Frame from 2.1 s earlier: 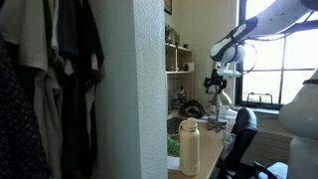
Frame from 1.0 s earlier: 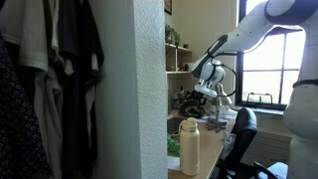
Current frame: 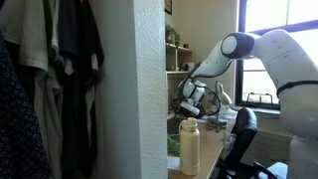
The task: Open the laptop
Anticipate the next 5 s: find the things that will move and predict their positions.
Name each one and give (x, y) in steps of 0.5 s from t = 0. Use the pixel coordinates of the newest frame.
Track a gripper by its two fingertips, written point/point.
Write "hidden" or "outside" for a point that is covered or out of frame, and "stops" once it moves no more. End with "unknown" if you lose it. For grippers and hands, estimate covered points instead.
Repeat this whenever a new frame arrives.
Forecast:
gripper: (185, 123)/(175, 118) (185, 126)/(175, 121) (185, 128)/(176, 122) (184, 129)/(175, 123) (183, 129)/(174, 122) (183, 128)/(175, 120) (182, 123)/(175, 116) (180, 116)/(173, 109) (174, 107)/(167, 100) (167, 100)/(160, 93) (165, 98)/(158, 91)

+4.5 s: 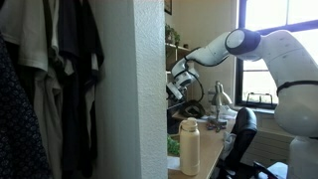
gripper: (166, 100)/(159, 92) (165, 99)/(158, 91) (178, 109)/(170, 103) (177, 110)/(169, 104) (173, 111)/(165, 104) (169, 109)/(162, 102) (168, 108)/(160, 100) (165, 105)/(158, 98) (162, 103)/(155, 96) (158, 103)/(151, 96) (156, 102)/(149, 96)

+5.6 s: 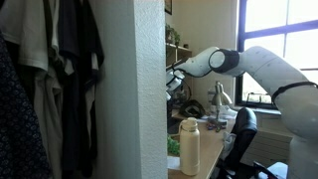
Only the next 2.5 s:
gripper: (155, 102)/(148, 96) (158, 101)/(151, 95) (167, 102)/(159, 95) (178, 109)/(169, 103) (183, 112)/(173, 107) (187, 109)/(177, 104)

